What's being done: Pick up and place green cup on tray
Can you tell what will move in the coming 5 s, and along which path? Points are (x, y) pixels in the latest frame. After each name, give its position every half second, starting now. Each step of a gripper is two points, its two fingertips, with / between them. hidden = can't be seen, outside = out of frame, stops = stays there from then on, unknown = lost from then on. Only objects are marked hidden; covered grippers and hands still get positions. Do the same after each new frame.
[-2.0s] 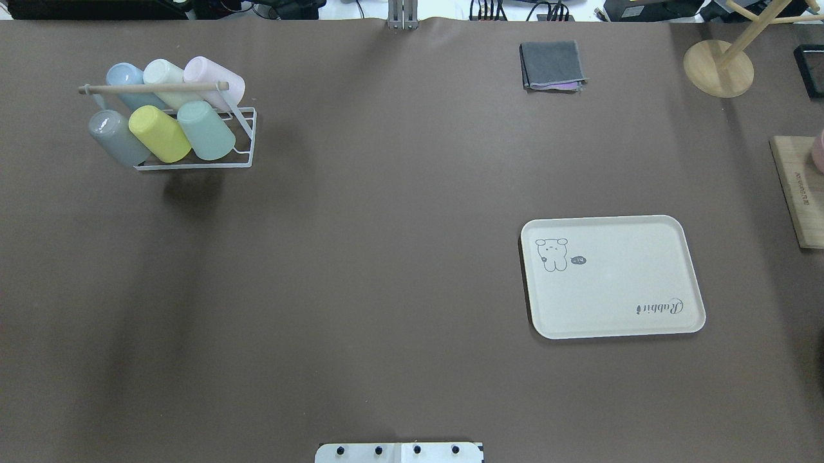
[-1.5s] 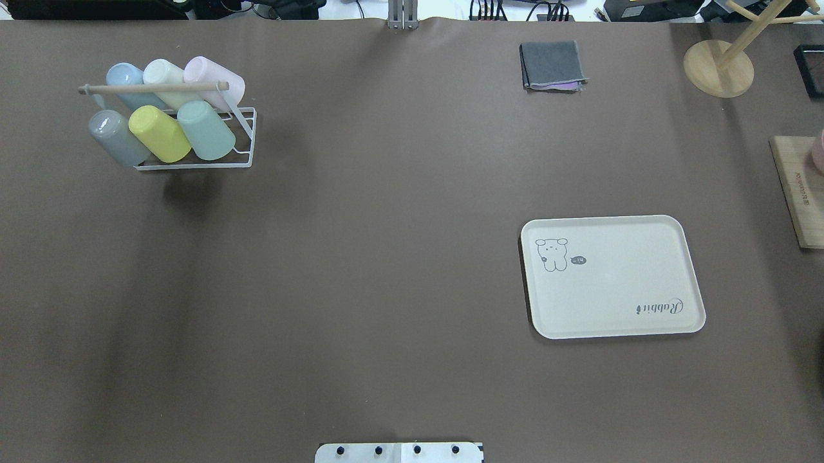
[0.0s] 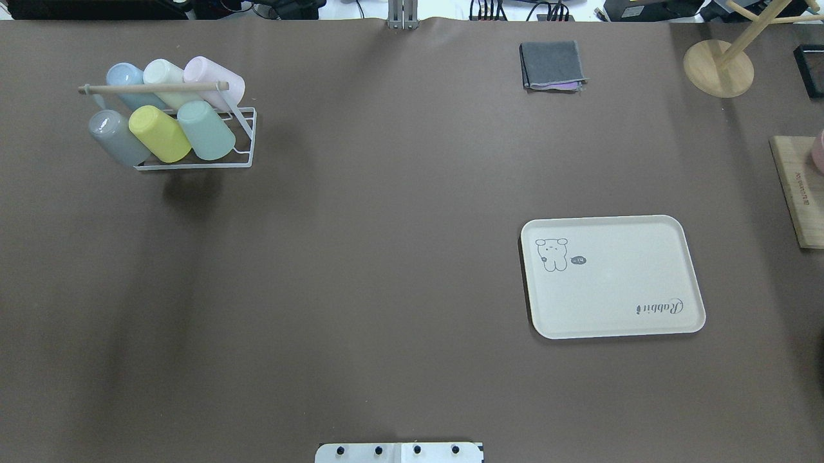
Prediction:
robot's left gripper: outside outside outside outside outside/(10, 110) (72, 122)/(134, 120) (137, 138)/(197, 142) (188, 157)/(243, 169) (226, 152)/(256, 199) (243, 142)/(237, 198) (238, 131)/(206, 173)
robot's right gripper: outside outside outside outside outside (795, 200)/outside (738, 223)/(778, 228) (691, 248)/(728, 252) (680, 261)/(713, 263) (675, 262)/(702, 264) (677, 263)/(695, 264)

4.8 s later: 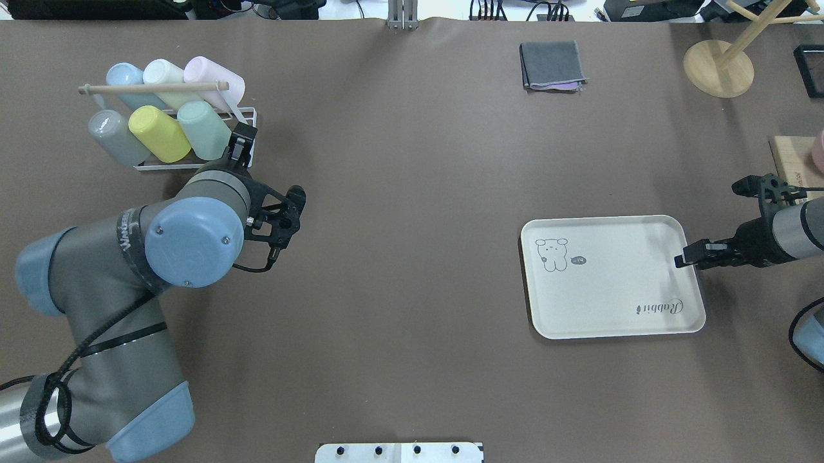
white rabbit tray: (613, 277) (613, 277) (613, 277) (612, 277) (605, 276) (594, 272) (535, 237) (456, 224) (424, 225) (397, 228) (401, 227)
robot's left gripper: (243, 138)/(221, 186) (232, 144)/(193, 179) (229, 144)/(182, 169) (227, 145)/(177, 166) (228, 147)/(180, 167) (225, 130)/(177, 149) (234, 124)/(188, 141) (229, 117)/(182, 134) (223, 114)/(176, 131) (220, 112)/(181, 126) (215, 105)/(181, 117)
robot's right gripper: (675, 262)/(699, 264) (677, 263)/(696, 264) (677, 264)/(695, 265) (671, 261)/(687, 262) (677, 262)/(678, 262) (669, 259)/(671, 260) (615, 226)/(616, 226) (534, 203)/(536, 203) (488, 209)/(489, 209) (473, 207)/(475, 207) (476, 207)/(478, 207)

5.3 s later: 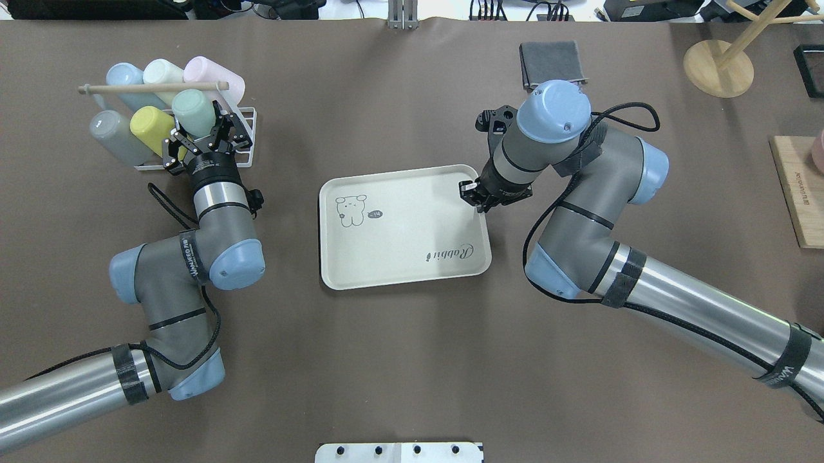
green cup: (196, 114) (194, 110) (193, 106) (191, 95) (189, 65) (207, 48) (293, 90) (382, 147) (418, 186) (432, 209) (432, 210)
robot's left gripper: (213, 103)/(178, 115) (213, 100)/(177, 112) (216, 95)/(179, 105) (206, 72)/(167, 81) (187, 42)/(145, 53) (241, 30)/(211, 49) (309, 76)/(308, 111) (381, 134)/(395, 170) (419, 183)/(435, 216) (429, 202)/(443, 233) (427, 203)/(441, 232)
robot's right gripper: (481, 209)/(482, 209) (486, 211)/(488, 211) (487, 212)/(489, 212) (479, 211)/(498, 212) (486, 193)/(532, 194) (581, 153)/(629, 149) (727, 144)/(778, 134) outside outside stops

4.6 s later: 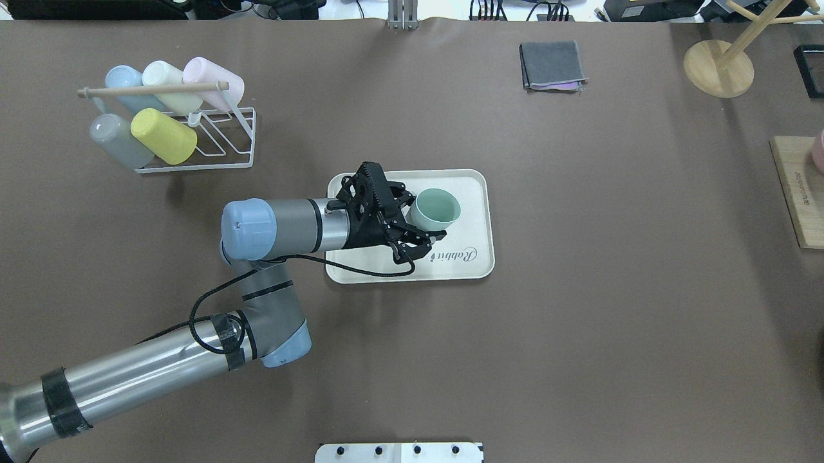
green cup: (434, 211) (432, 210) (433, 211) (434, 212) (430, 215) (420, 221) (415, 223) stops
robot's left gripper: (429, 203)/(443, 234) (429, 202)/(443, 231) (429, 204)/(444, 232) (428, 207)/(443, 235) (426, 203)/(444, 237) (423, 200)/(443, 239) (412, 197)/(433, 237) (416, 178)/(438, 219) (396, 97)/(426, 137) (387, 14)/(431, 56) outside

